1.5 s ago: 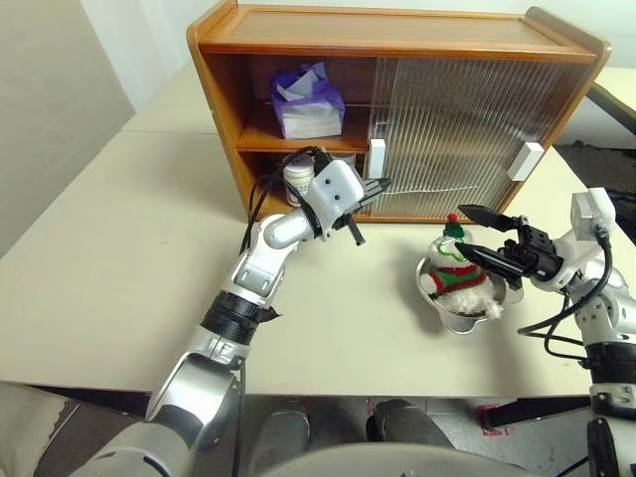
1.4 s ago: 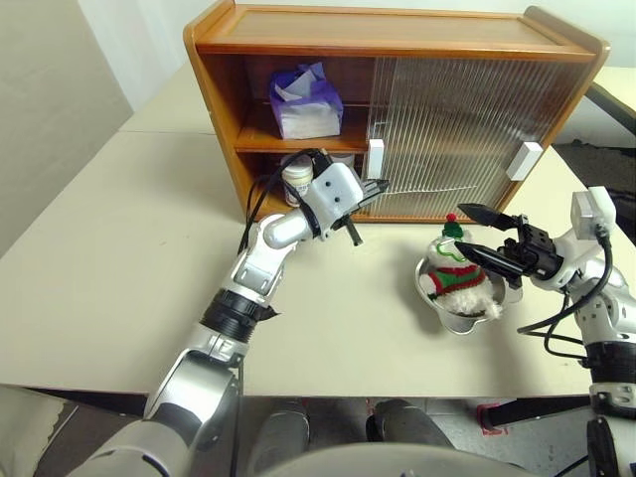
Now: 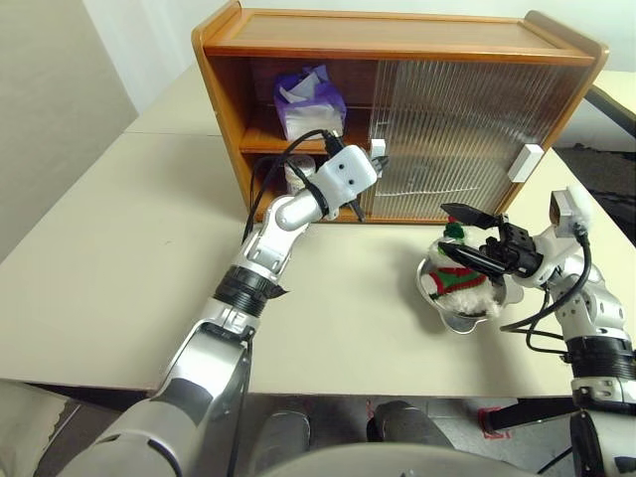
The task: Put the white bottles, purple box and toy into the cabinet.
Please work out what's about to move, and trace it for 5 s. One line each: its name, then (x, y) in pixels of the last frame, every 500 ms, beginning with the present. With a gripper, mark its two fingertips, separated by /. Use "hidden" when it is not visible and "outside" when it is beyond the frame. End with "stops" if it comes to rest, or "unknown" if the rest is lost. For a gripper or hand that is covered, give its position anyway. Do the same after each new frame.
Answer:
ribbed glass sliding door: (455, 139) (457, 140) (459, 141) (458, 140) (452, 139) (437, 139) (401, 139) (354, 140) (306, 140) (293, 140) (310, 140)
cracked ribbed glass sliding door: (464, 139) (466, 140) (468, 141) (467, 140) (461, 139) (456, 139) (452, 139) (447, 139) (442, 138) (447, 139) (469, 142)
white plush toy in green and red sweater: (459, 275) (460, 276) (461, 276) (461, 275) (457, 274) (454, 272) (452, 270) (448, 268) (444, 266) (447, 268) (461, 276)
steel bowl with ear handles: (463, 289) (464, 289) (465, 289) (465, 288) (461, 286) (457, 283) (454, 281) (450, 279) (447, 276) (450, 279) (464, 288)
left gripper: (385, 156)/(388, 159) (378, 155)/(381, 159) (372, 154)/(375, 158) (395, 151)/(398, 154) (405, 148)/(408, 151) (378, 148)/(381, 151) (342, 149)/(345, 152) (300, 151)/(303, 154) (258, 153)/(261, 156) (246, 158)/(250, 161) (259, 193)/(277, 216)
right gripper: (438, 243)/(440, 206) (437, 244)/(439, 206) (436, 245)/(438, 207) (435, 246)/(437, 209) (434, 248)/(437, 210) (433, 249)/(436, 211) (433, 249)/(436, 211) (433, 246)/(436, 208) (432, 244)/(435, 206) (435, 239)/(437, 201) (477, 203)/(479, 187)

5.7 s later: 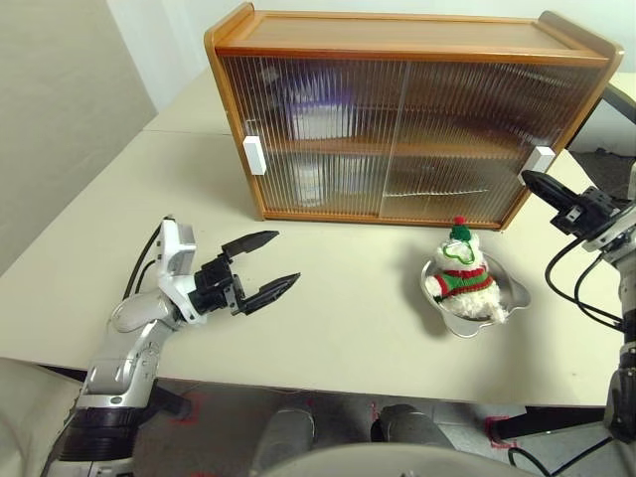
ribbed glass sliding door: (315, 139) (308, 138) (304, 138) (300, 138) (297, 138) (297, 138) (297, 138) (311, 137) (308, 137) stops
cracked ribbed glass sliding door: (476, 142) (467, 140) (454, 140) (435, 139) (413, 138) (368, 138) (332, 137) stops
white plush toy in green and red sweater: (464, 278) (460, 276) (458, 275) (455, 274) (453, 273) (453, 273) (454, 276) (462, 280) (460, 278) (460, 278) (463, 264)
steel bowl with ear handles: (468, 291) (463, 289) (461, 288) (458, 287) (456, 286) (456, 286) (457, 289) (466, 293) stops
left gripper: (279, 233)/(300, 274) (280, 235)/(300, 277) (279, 237)/(299, 279) (278, 240)/(297, 282) (276, 242)/(296, 284) (276, 244)/(297, 285) (278, 244)/(298, 286) (278, 244)/(298, 286) (278, 244)/(297, 286) (278, 246)/(296, 289) (283, 248)/(300, 292)
right gripper: (521, 174)/(524, 171) (543, 171)/(546, 168) (533, 170)/(536, 167) (505, 170)/(507, 166) (475, 169)/(478, 165) (431, 171)/(433, 168) (397, 174)/(400, 170) (415, 190)/(418, 185) (483, 248)/(481, 228) (468, 276)/(476, 253) (465, 263)/(473, 245)

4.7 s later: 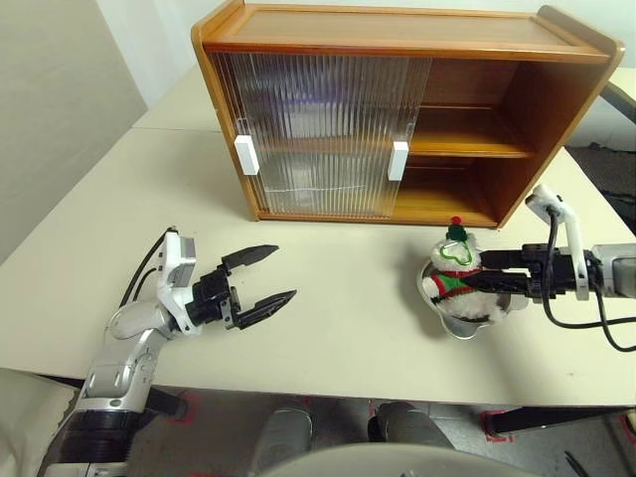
white plush toy in green and red sweater: (460, 278) (465, 255) (469, 232) (466, 137) (464, 102) (460, 99) (461, 101) (462, 103) (464, 108) (465, 112) (466, 112)
steel bowl with ear handles: (464, 292) (461, 289) (458, 285) (454, 282) (453, 281) (453, 281) (456, 282) (458, 281) (455, 280) (450, 278) (444, 256)
right gripper: (461, 280)/(471, 257) (468, 252)/(475, 237) (475, 224)/(478, 218) (477, 134)/(481, 130) (473, 98)/(477, 94) (467, 94)/(478, 87) (494, 161)/(502, 156) (508, 237)/(505, 229) (501, 273)/(491, 259) (492, 279)/(482, 268) (482, 251)/(480, 248)

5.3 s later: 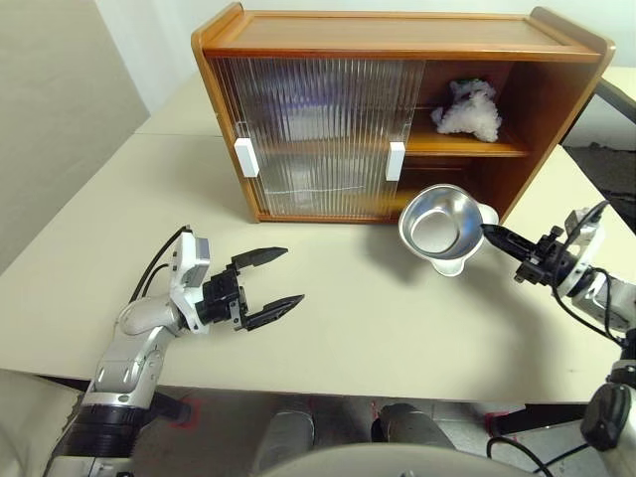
cracked ribbed glass sliding door: (333, 138) (333, 138) (326, 138) (326, 138) (326, 138) (326, 138) (328, 138) (331, 138) (342, 138) (354, 138) (381, 138)
steel bowl with ear handles: (443, 226) (440, 198) (435, 185) (433, 180) (432, 181) stops
right gripper: (482, 229)/(481, 225) (474, 207)/(475, 203) (463, 196)/(465, 192) (460, 186)/(464, 179) (415, 188)/(419, 183) (371, 191)/(374, 188) (368, 170)/(371, 167) (374, 150)/(377, 147) (381, 148)/(384, 145) (392, 149)/(395, 146) (418, 148)/(421, 145)

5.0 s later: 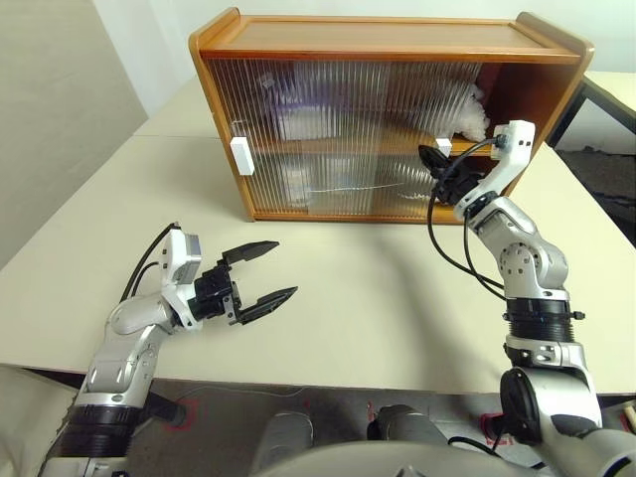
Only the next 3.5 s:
cracked ribbed glass sliding door: (381, 138) (406, 138) (435, 138) (449, 138) (454, 138) (452, 138) (456, 138) (458, 138)
left gripper: (280, 242)/(298, 287) (280, 242)/(297, 286) (280, 242)/(297, 286) (281, 242)/(298, 285) (274, 243)/(292, 285) (236, 245)/(262, 278) (159, 230)/(198, 243) (127, 221)/(173, 226)
right gripper: (418, 148)/(421, 145) (443, 145)/(446, 142) (473, 144)/(476, 141) (489, 144)/(492, 141) (490, 152)/(494, 149) (465, 189)/(472, 181) (508, 208)/(532, 205) (530, 217)/(561, 216)

